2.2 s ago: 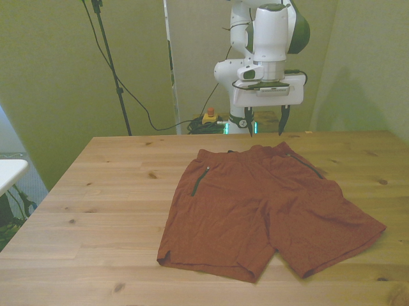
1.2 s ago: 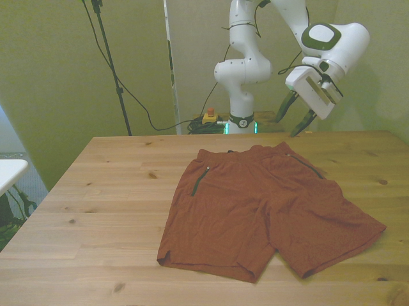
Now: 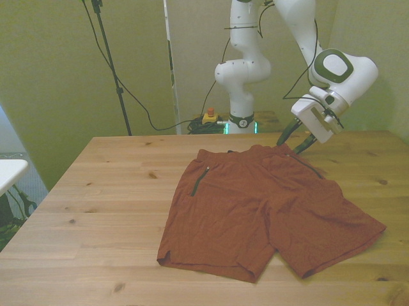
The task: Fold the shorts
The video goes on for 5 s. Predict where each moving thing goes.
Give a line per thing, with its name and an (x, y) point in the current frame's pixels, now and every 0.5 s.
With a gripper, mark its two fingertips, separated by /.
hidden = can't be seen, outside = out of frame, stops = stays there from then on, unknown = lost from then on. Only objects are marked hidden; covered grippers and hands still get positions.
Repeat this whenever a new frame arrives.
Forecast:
rust-orange shorts: (261, 213) (261, 213) (261, 213) (261, 213) (261, 210) (258, 209) (252, 206) (246, 207) (241, 209) (235, 211) (235, 210)
gripper: (280, 144)/(292, 154) (281, 145)/(292, 154) (283, 148)/(289, 154) (285, 153)/(287, 154) (291, 137)/(291, 137) (260, 133)/(260, 133) (244, 125)/(244, 125) (217, 126)/(217, 126) (197, 152)/(197, 152) (190, 157)/(190, 157) (185, 154)/(186, 154)

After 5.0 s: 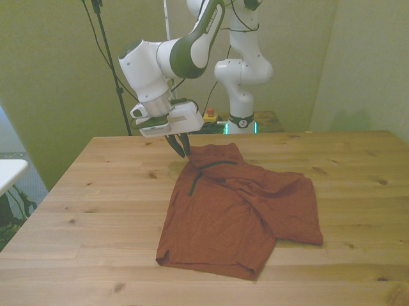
gripper: (185, 154)/(186, 154) (220, 129)/(235, 129) (248, 145)/(266, 149) (284, 145)/(292, 155) (275, 154)/(284, 165) (278, 161)/(288, 170) (288, 165)/(298, 174) (284, 168)/(295, 178) (279, 170)/(291, 180) (278, 176)/(285, 181) (280, 180)/(282, 181)

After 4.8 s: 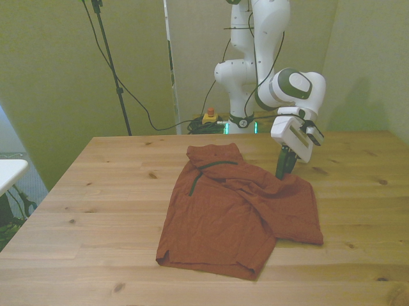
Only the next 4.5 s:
rust-orange shorts: (235, 210) (235, 210) (235, 209) (233, 207) (219, 214) (216, 218) (214, 219) (212, 219) stops
gripper: (279, 178)/(283, 181) (281, 180)/(281, 180) (282, 171)/(282, 171) (255, 156)/(255, 156) (217, 158)/(217, 158) (173, 180)/(173, 180) (138, 197)/(144, 197) (143, 181)/(164, 179) (224, 134)/(253, 124) (260, 113)/(285, 106)

